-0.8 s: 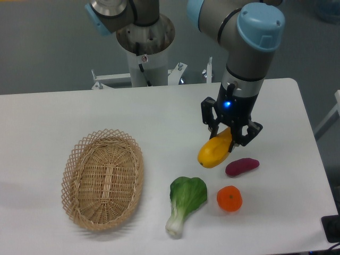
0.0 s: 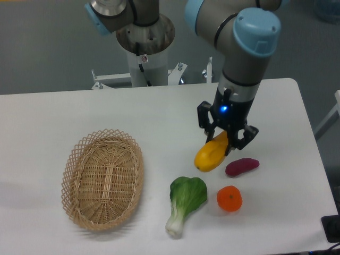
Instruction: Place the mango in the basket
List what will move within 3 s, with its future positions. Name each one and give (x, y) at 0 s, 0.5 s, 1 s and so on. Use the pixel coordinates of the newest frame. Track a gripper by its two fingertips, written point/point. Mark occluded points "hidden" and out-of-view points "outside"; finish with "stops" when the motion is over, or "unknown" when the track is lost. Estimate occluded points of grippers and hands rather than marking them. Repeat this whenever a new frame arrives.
yellow mango: (212, 152) (168, 171) (125, 190) (102, 187) (98, 189) (102, 191) (102, 191)
gripper: (227, 149)/(215, 143) (192, 182)/(180, 176) (135, 186)/(124, 181) (109, 187)/(100, 182) (107, 188)/(97, 180) (112, 191)/(88, 175) (174, 191)/(142, 180)

